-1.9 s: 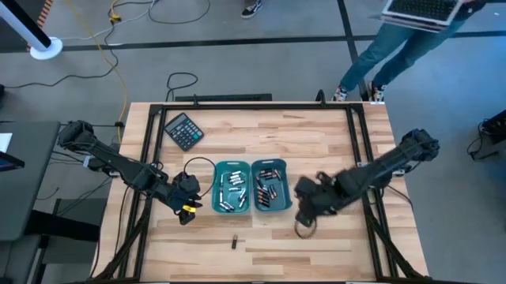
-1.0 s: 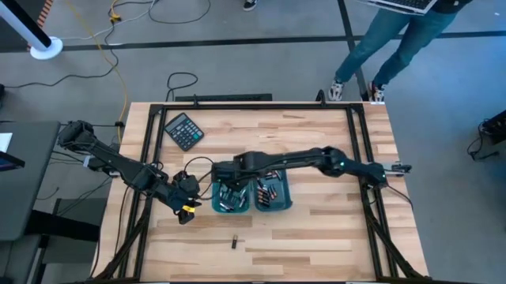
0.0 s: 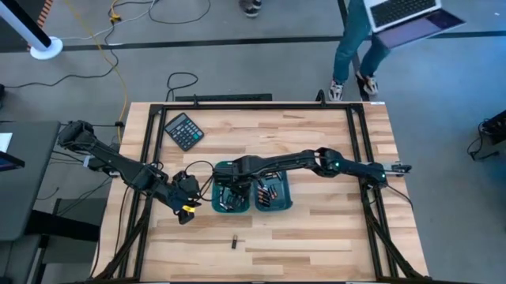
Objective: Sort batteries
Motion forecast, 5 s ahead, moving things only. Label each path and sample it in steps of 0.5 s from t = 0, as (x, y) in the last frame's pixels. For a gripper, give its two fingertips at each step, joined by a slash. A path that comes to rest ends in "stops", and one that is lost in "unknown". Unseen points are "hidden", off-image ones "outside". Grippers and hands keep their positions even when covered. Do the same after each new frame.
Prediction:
robot's left gripper: (201, 198)/(202, 204) (201, 198)/(202, 204) (205, 194)/(206, 200) (217, 198)/(219, 204) (231, 220)/(236, 225) (228, 241)/(234, 243) (230, 239)/(236, 240) (231, 242)/(233, 243) (225, 233)/(227, 234) (236, 174)/(237, 177) (235, 177)/(235, 179)
robot's right gripper: (238, 191)/(239, 188) (238, 192)/(241, 185) (246, 188)/(249, 179) (298, 206)/(303, 198) (341, 223)/(344, 216) (346, 226)/(349, 218) (346, 228)/(348, 220) (346, 228)/(348, 220) (343, 227)/(345, 219) (333, 220)/(336, 213) (321, 207)/(326, 202)

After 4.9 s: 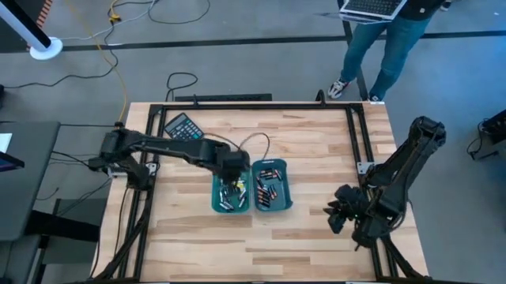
robot's left gripper: (236, 175)/(236, 177) (232, 184)/(233, 186) (232, 184)/(232, 186) (239, 176)/(239, 178) (258, 174)/(258, 176) (271, 184)/(271, 185) (269, 183)/(270, 189) (267, 182)/(268, 189) (254, 169)/(254, 176) (248, 170)/(246, 178) (216, 171)/(214, 179)
robot's right gripper: (324, 210)/(328, 204) (316, 201)/(322, 197) (315, 199)/(321, 195) (315, 199)/(321, 195) (315, 200)/(320, 195) (314, 203)/(319, 198) (315, 206)/(320, 201) (315, 206)/(320, 202) (320, 206)/(325, 201) (314, 207)/(317, 201) (289, 195)/(290, 187)

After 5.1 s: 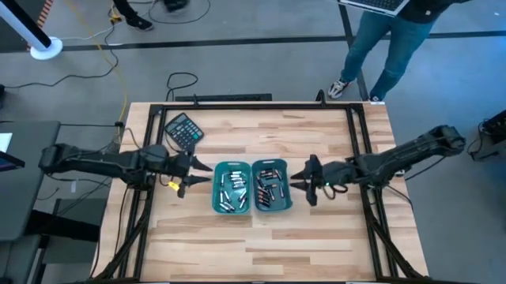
robot's left gripper: (213, 171)/(212, 179) (208, 166)/(208, 174) (199, 165)/(198, 173) stops
robot's right gripper: (289, 187)/(290, 180) (298, 175)/(298, 168) (300, 176)/(300, 169) (300, 177)/(300, 170) (308, 176)/(307, 170) (318, 171)/(316, 164) (316, 179)/(314, 172) (311, 179)/(310, 172) stops

